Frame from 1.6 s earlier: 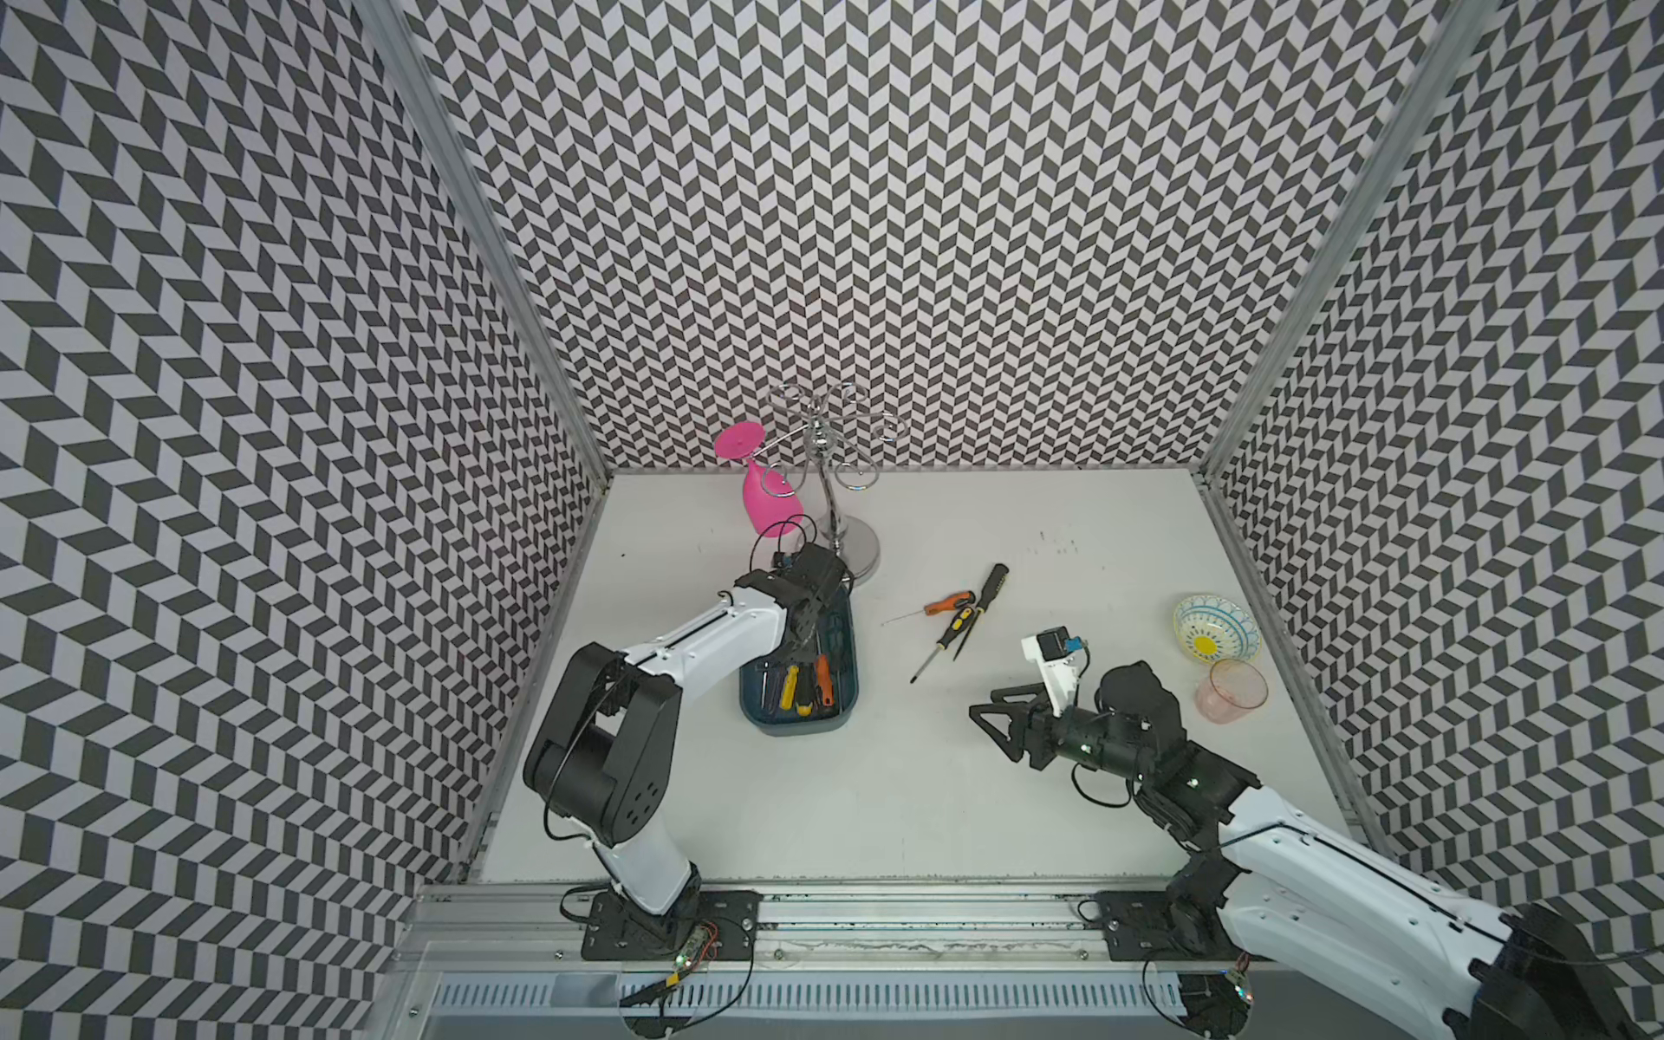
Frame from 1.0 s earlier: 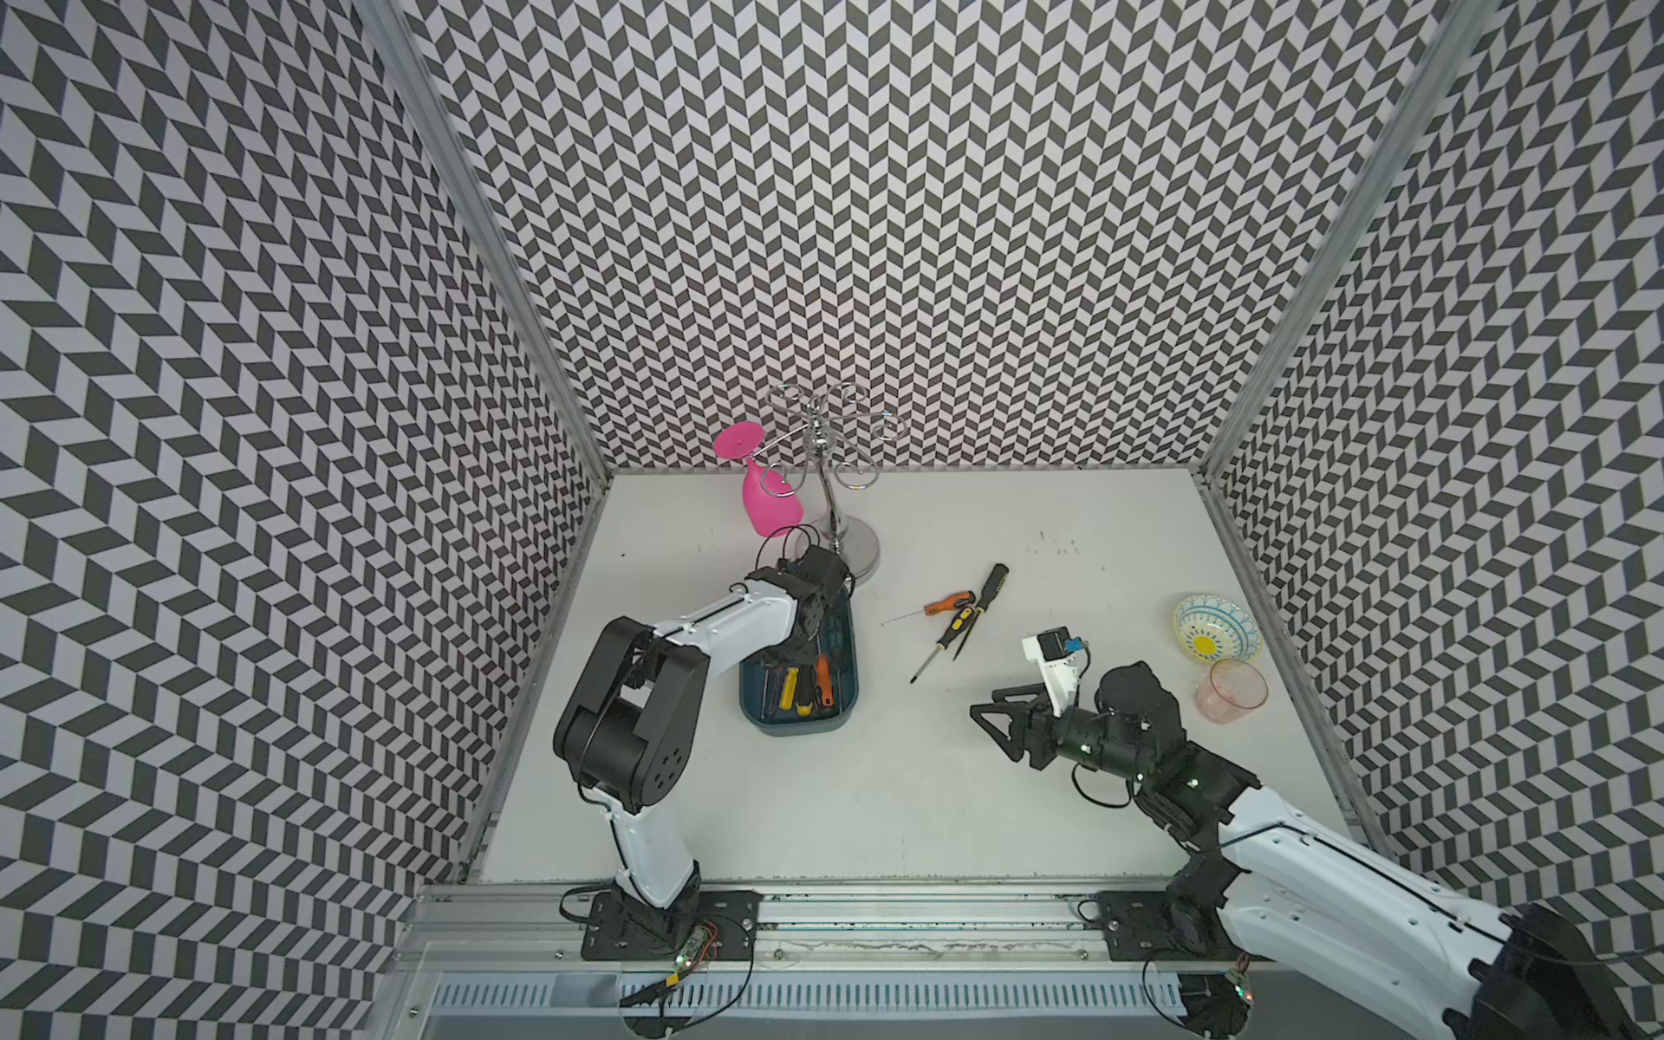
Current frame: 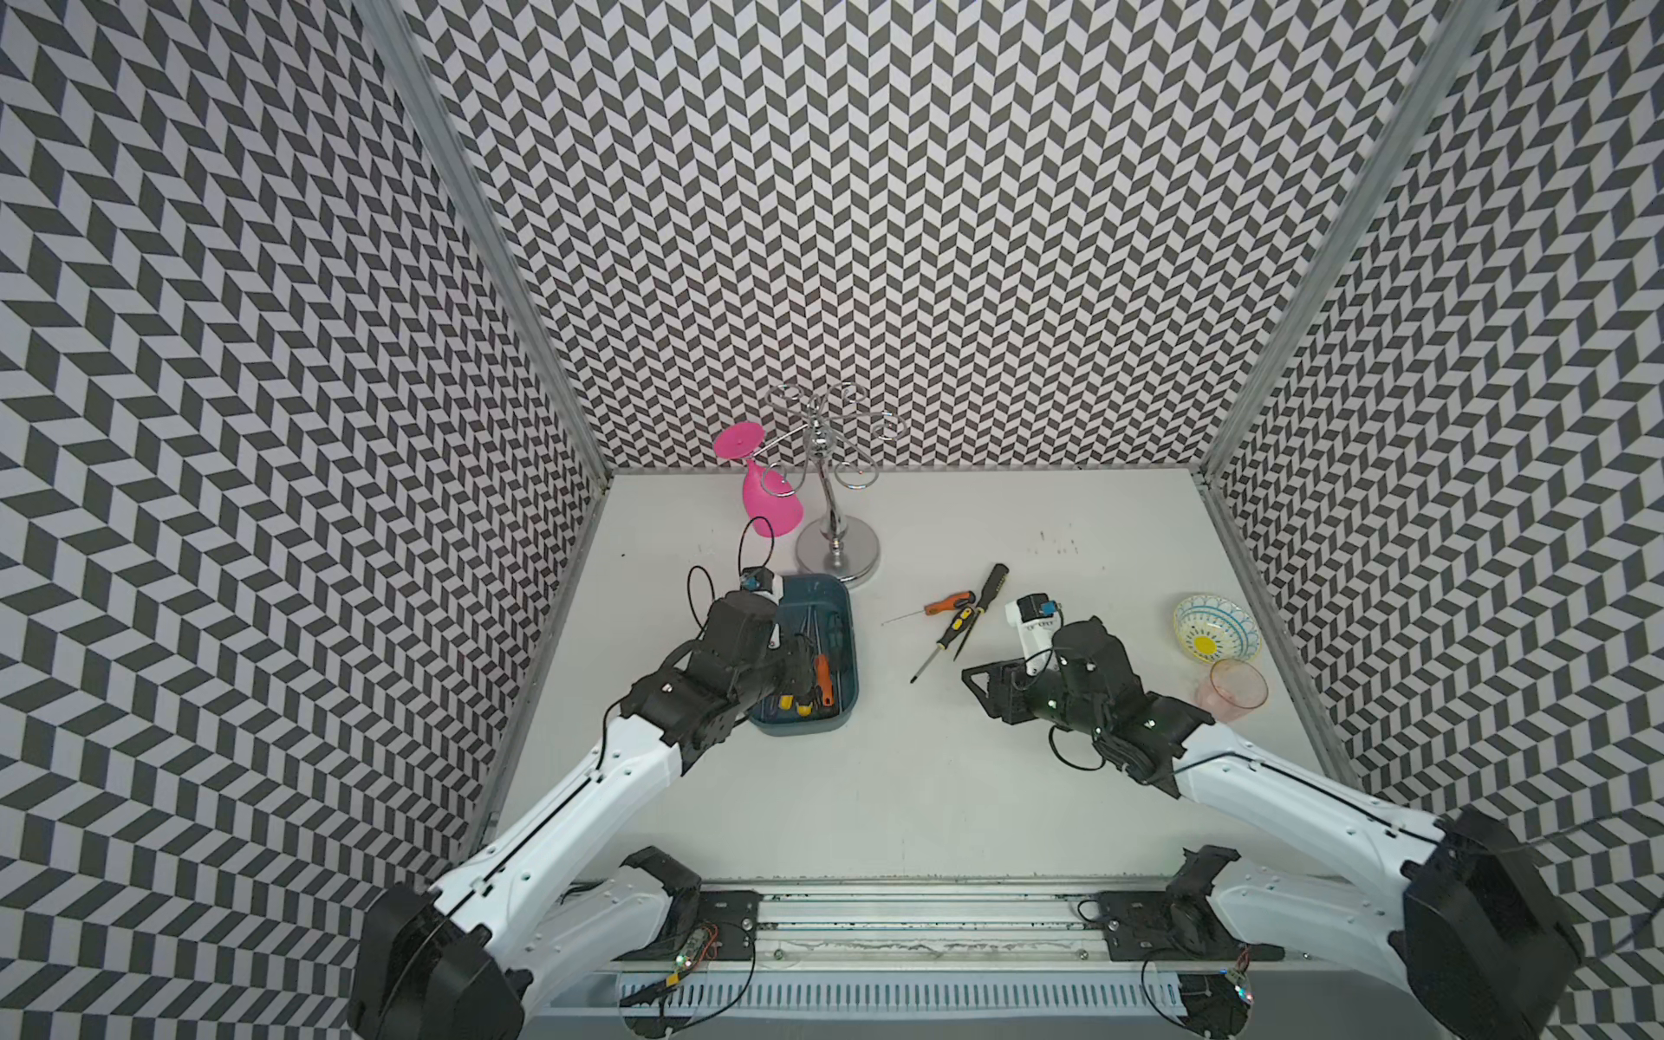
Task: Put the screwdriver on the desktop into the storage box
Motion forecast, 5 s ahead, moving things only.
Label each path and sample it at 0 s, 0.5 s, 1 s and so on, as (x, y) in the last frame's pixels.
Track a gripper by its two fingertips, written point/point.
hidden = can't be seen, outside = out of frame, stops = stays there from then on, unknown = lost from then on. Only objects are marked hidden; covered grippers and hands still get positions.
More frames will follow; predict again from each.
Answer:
yellow and black screwdriver: (944, 642) (944, 642) (944, 642) (946, 640) (948, 638) (952, 634) (957, 631) (962, 634) (967, 646) (971, 655) (971, 662)
robot's left gripper: (784, 648)/(813, 647) (808, 670)/(833, 670) (815, 671)/(840, 671) (815, 671)/(840, 671) (815, 671)/(840, 671) (815, 671)/(840, 671) (815, 672)/(840, 672) (815, 672)/(840, 672) (816, 673)/(840, 673) (827, 669)/(854, 668) (866, 665)/(892, 666)
robot's right gripper: (963, 674)/(991, 670) (938, 649)/(961, 649) (931, 640)/(956, 641) (934, 637)/(957, 638) (941, 635)/(962, 636) (949, 631)/(969, 632) (949, 622)/(971, 624) (957, 627)/(972, 629) (959, 633)/(969, 634) (963, 649)/(972, 649) (963, 657)/(970, 656)

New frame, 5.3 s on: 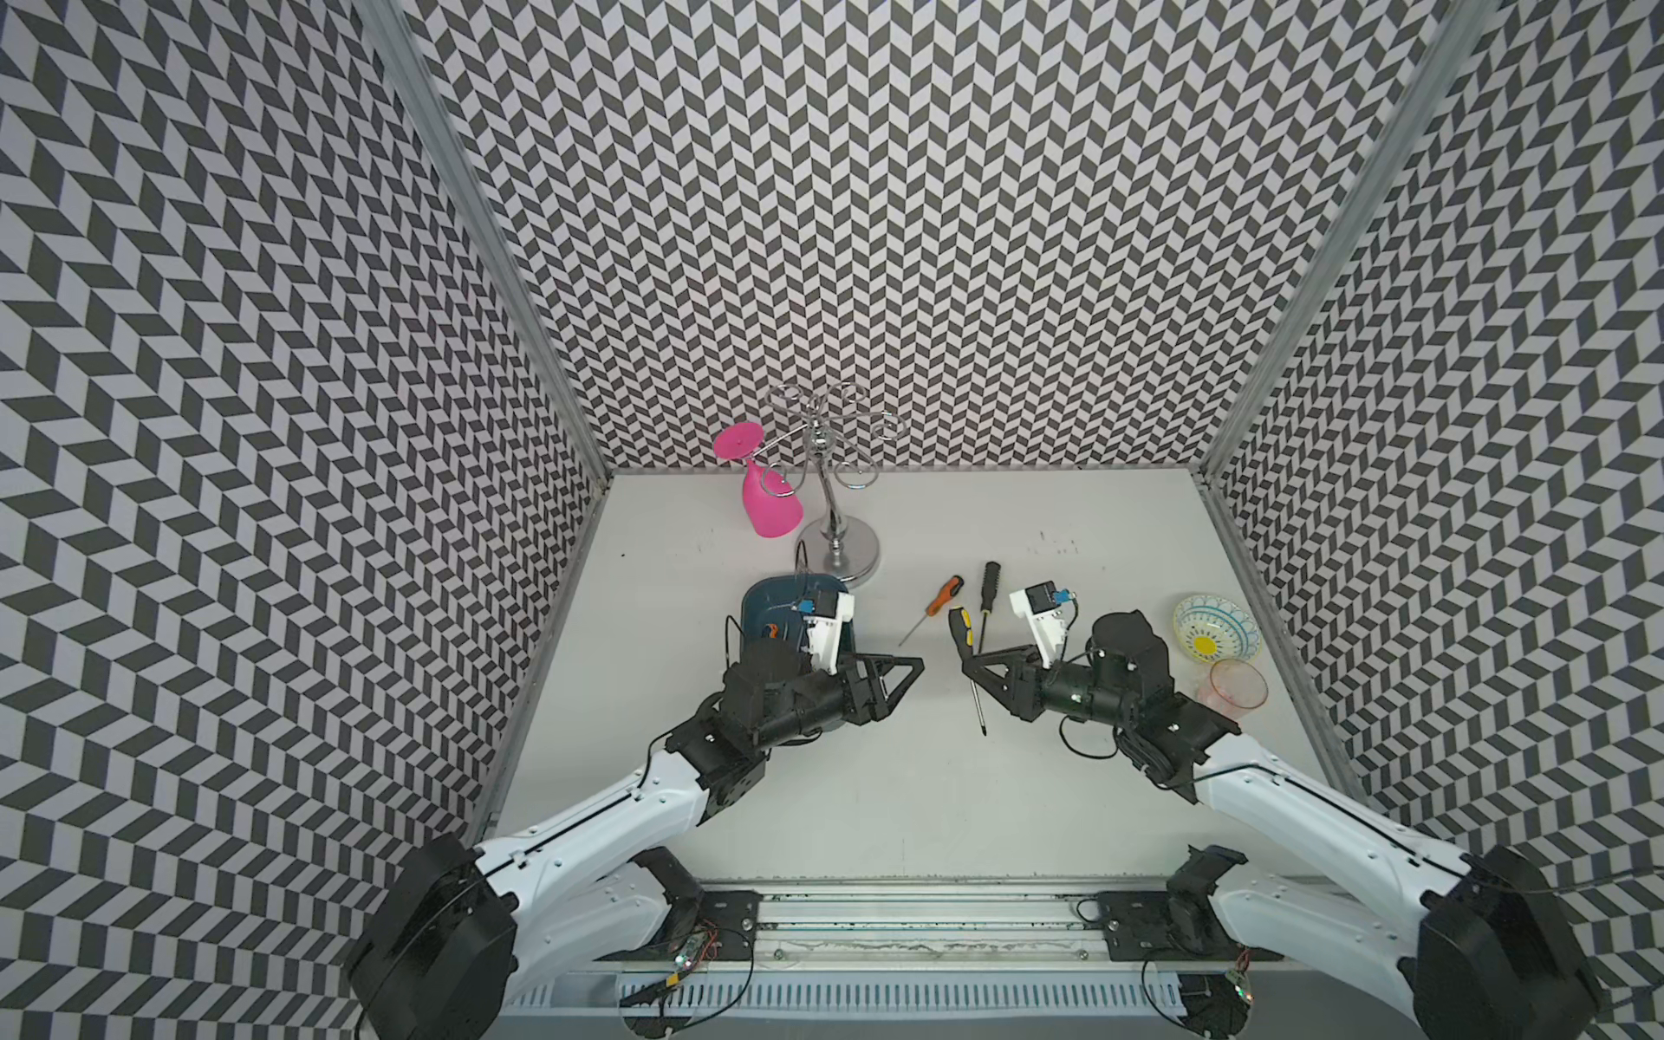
yellow and black screwdriver: (970, 668) (967, 686) (967, 686) (967, 684) (923, 678) (832, 658) (802, 653) (810, 658) stops
robot's left gripper: (895, 661)/(922, 665) (939, 657)/(959, 663) (964, 661)/(976, 665) (972, 660)/(980, 663) (937, 657)/(947, 660) (823, 634)/(835, 633) (797, 641)/(810, 639) (810, 645)/(822, 642) (815, 650)/(833, 646) (810, 635)/(837, 629) (802, 647)/(829, 641)
robot's right gripper: (963, 667)/(968, 664) (962, 688)/(965, 683) (961, 688)/(963, 684) (958, 692)/(964, 682) (964, 692)/(976, 681) (971, 704)/(986, 696) (974, 708)/(990, 702) (976, 708)/(992, 701) (977, 714)/(993, 707) (977, 714)/(994, 708) (974, 684)/(993, 681)

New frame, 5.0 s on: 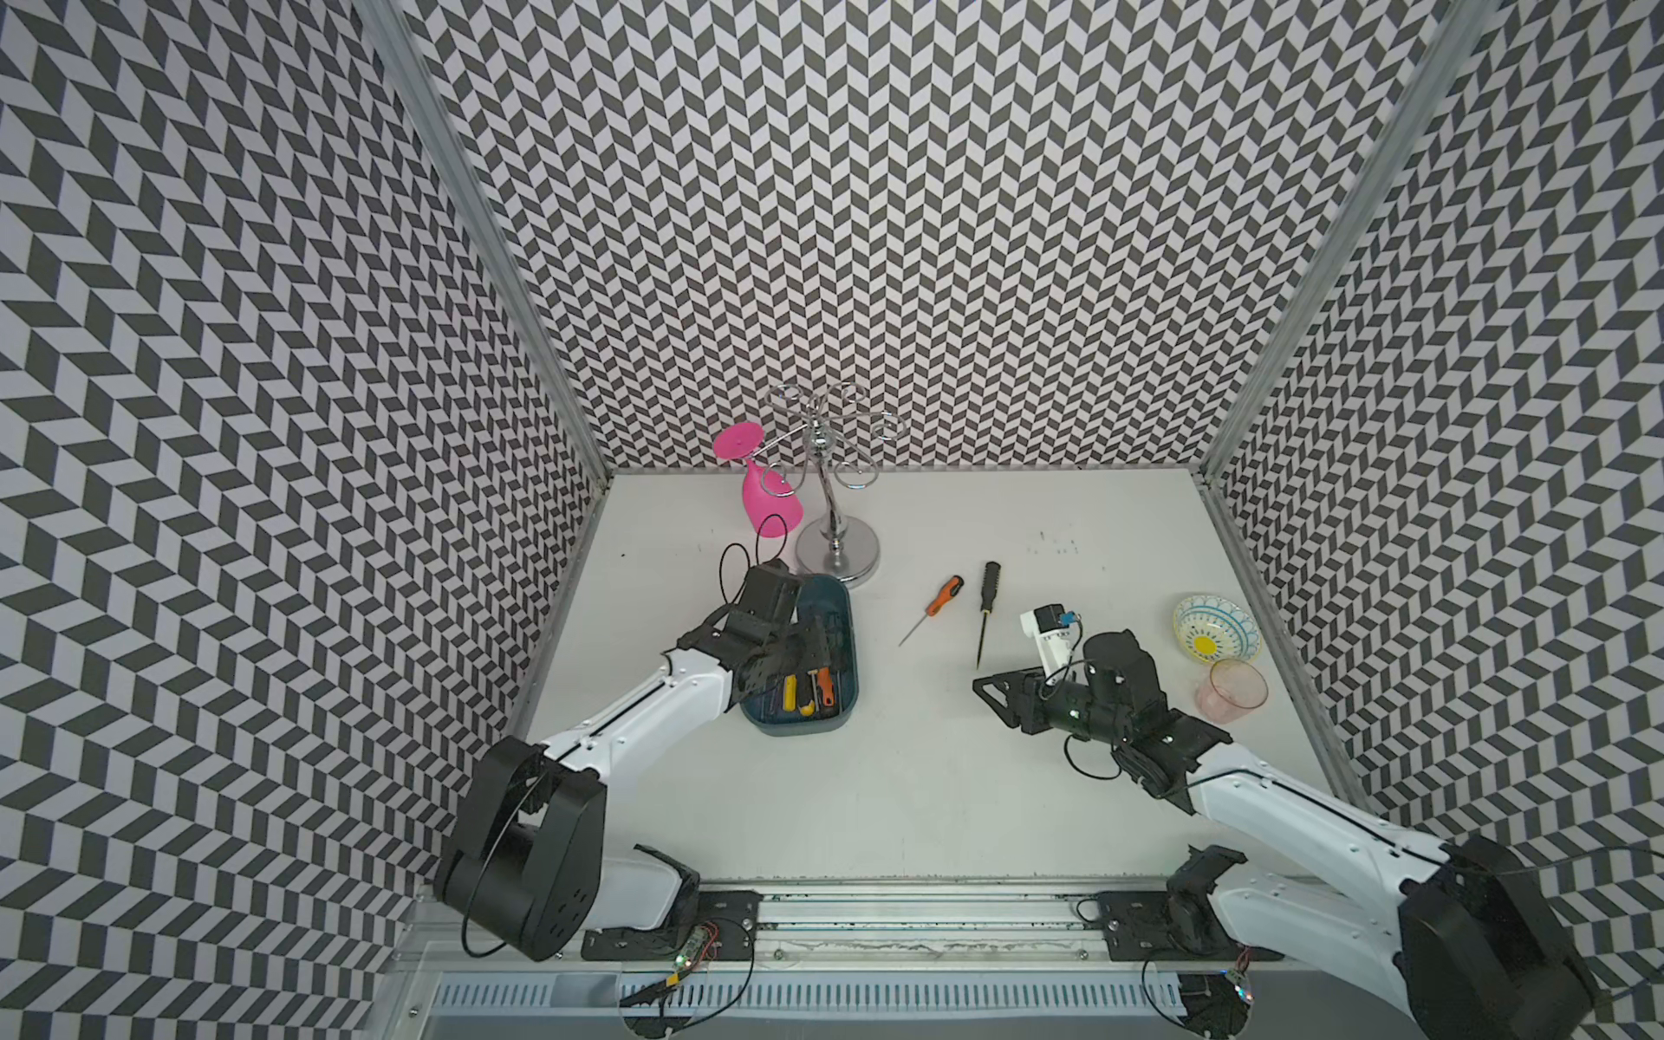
long black-handled screwdriver: (988, 611) (988, 611) (988, 611) (988, 611) (988, 613) (993, 623) (993, 634) (987, 651) (981, 670) (978, 681) (974, 692)
robot's left gripper: (802, 647)/(829, 641) (805, 662)/(832, 658) (811, 681)/(835, 678) (813, 682)/(836, 680) (813, 685)/(837, 682) (814, 687)/(837, 683) (819, 681)/(845, 677) (865, 675)/(889, 675) (910, 652)/(935, 656) (937, 646)/(958, 655) (955, 645)/(970, 654)
robot's right gripper: (974, 684)/(993, 681) (974, 648)/(999, 651) (977, 615)/(1004, 621) (978, 600)/(1003, 605) (979, 602)/(997, 605) (984, 602)/(995, 604) (987, 620)/(997, 622) (974, 635)/(980, 634) (970, 669)/(973, 665) (961, 692)/(961, 687) (962, 691)/(961, 686)

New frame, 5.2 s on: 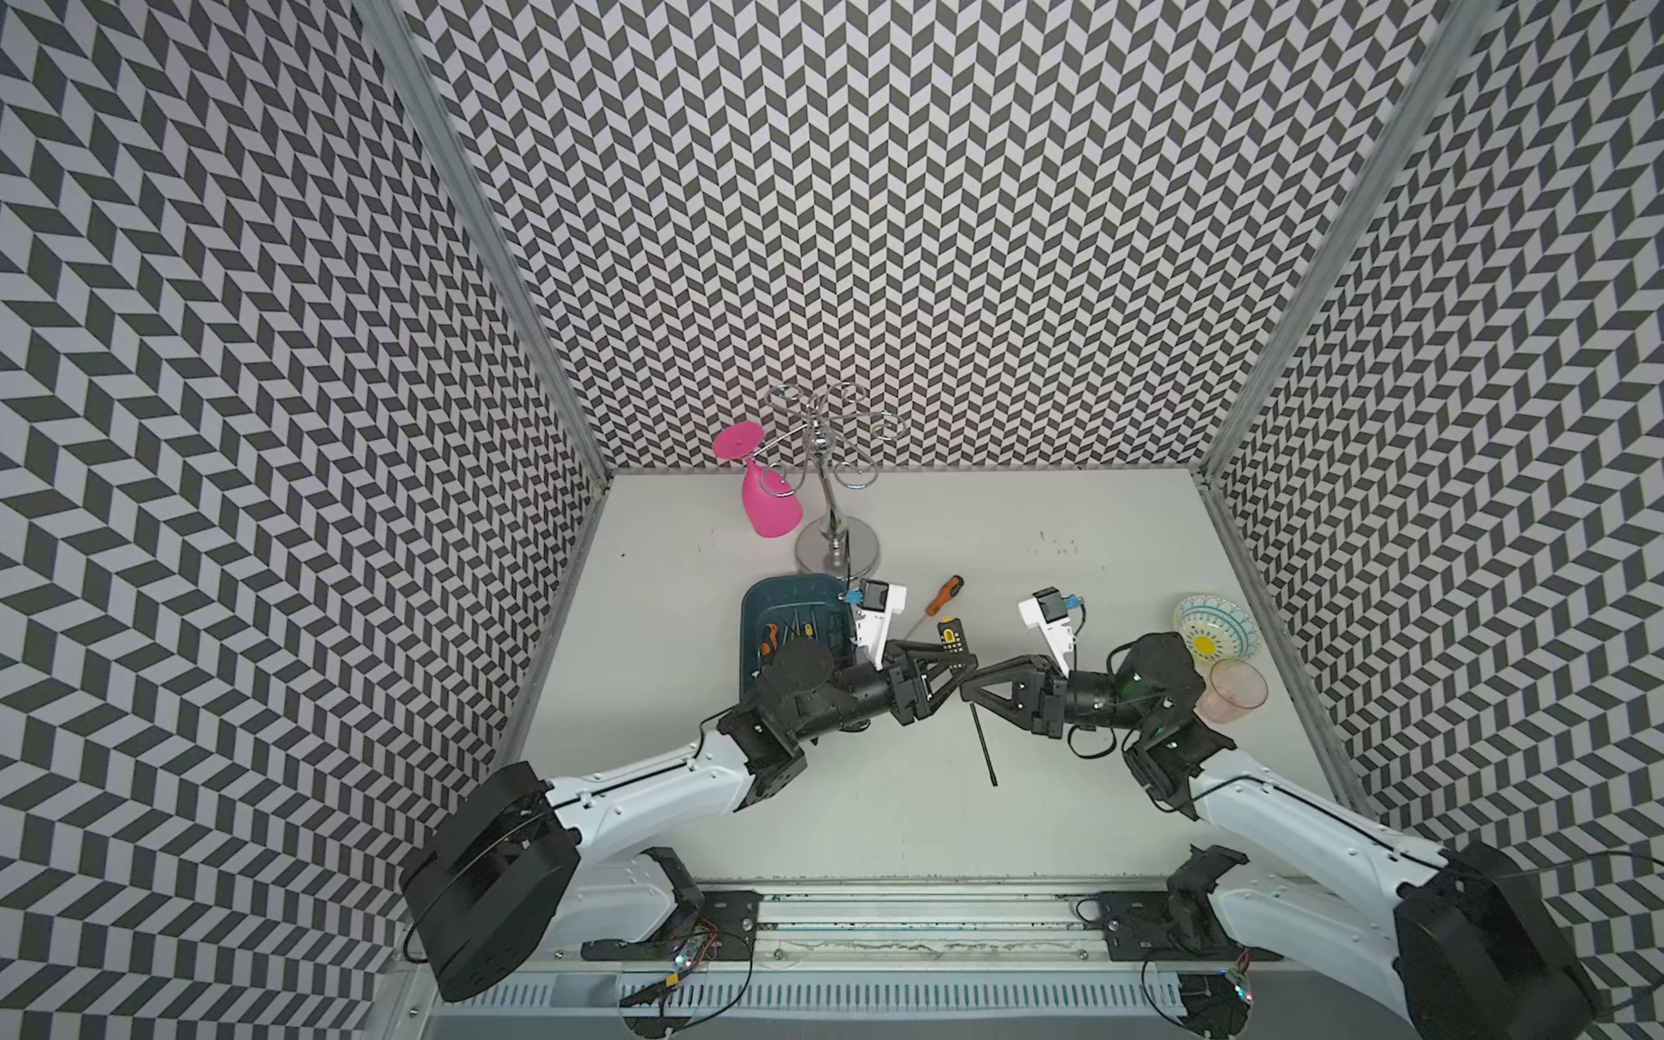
long black-handled screwdriver: (972, 697) (970, 695) (945, 688) (859, 654) (790, 631) (790, 639) (786, 648) (784, 652) (783, 655) (783, 655) hidden
robot's left gripper: (962, 653)/(977, 662) (968, 656)/(977, 662) (948, 655)/(959, 659) (851, 627)/(866, 626) (789, 618)/(806, 616) (778, 617)/(795, 615) (781, 613)/(798, 612) (778, 625)/(802, 624) (777, 606)/(804, 603) (805, 636)/(834, 635) (827, 658)/(855, 659)
robot's right gripper: (961, 689)/(960, 684) (960, 685)/(958, 680) (958, 687)/(961, 678) (967, 681)/(976, 674) (969, 686)/(980, 680) (971, 691)/(983, 686) (971, 692)/(983, 688) (971, 693)/(983, 689) (971, 690)/(985, 687) (964, 656)/(982, 657) (953, 621)/(976, 628)

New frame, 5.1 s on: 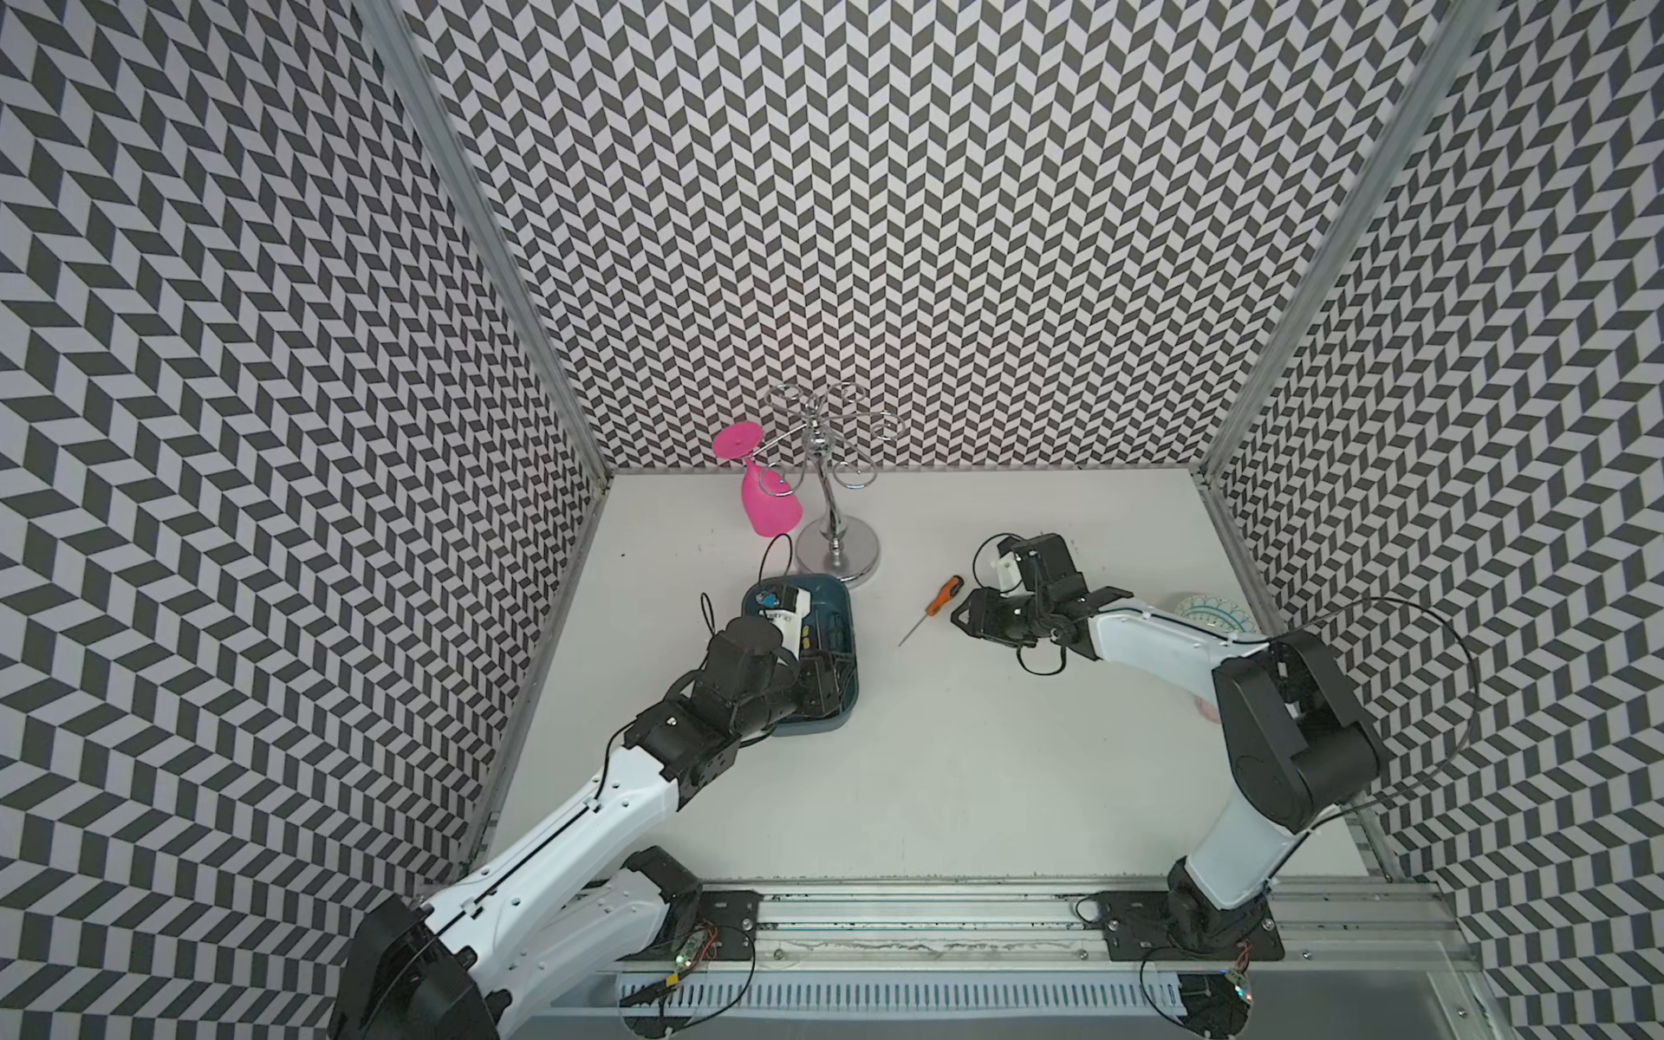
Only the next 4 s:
orange-handled screwdriver: (931, 608) (929, 607) (927, 606) (928, 611) (935, 624) (851, 631) (807, 646) (800, 653) (796, 655)
robot's left gripper: (827, 660)/(855, 661) (825, 667)/(853, 668) (823, 669)/(850, 671) (822, 667)/(849, 669) (812, 667)/(840, 667) (778, 669)/(813, 663) (746, 670)/(806, 650) (721, 645)/(786, 622) (659, 625)/(723, 601)
robot's right gripper: (953, 616)/(976, 622) (939, 599)/(964, 607) (916, 593)/(939, 599) (930, 591)/(942, 594) (934, 613)/(944, 615) (838, 614)/(847, 614) (804, 641)/(813, 641) (815, 624)/(869, 623) (1043, 575)/(1112, 588)

